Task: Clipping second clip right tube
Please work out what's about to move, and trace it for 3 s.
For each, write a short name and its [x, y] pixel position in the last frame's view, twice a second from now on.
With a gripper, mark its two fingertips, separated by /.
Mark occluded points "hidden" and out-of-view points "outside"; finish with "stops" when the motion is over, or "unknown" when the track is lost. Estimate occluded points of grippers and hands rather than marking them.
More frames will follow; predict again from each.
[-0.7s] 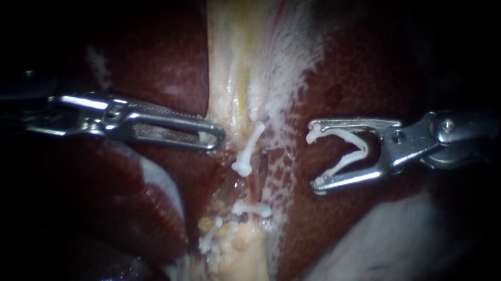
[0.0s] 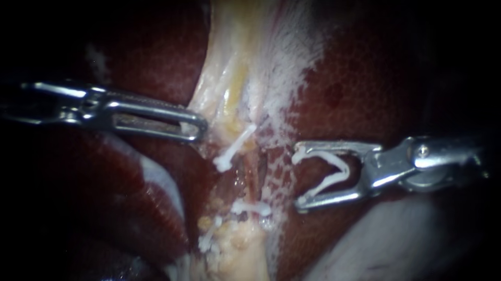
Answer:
white surgical clip: [323, 173] [286, 187] [260, 202] [247, 216] [245, 217] [246, 214] [253, 206]
pale gallbladder tissue: [233, 75] [223, 81] [216, 84] stops
left gripper: [206, 123]/[204, 133] [183, 117]/[181, 130] [170, 114]/[168, 128] stops
right gripper: [294, 148]/[297, 207] [263, 164]/[258, 218] [240, 179]/[230, 230] [230, 192]/[218, 243] [225, 202]/[216, 236] [220, 212]/[217, 226] [225, 201]/[225, 214]

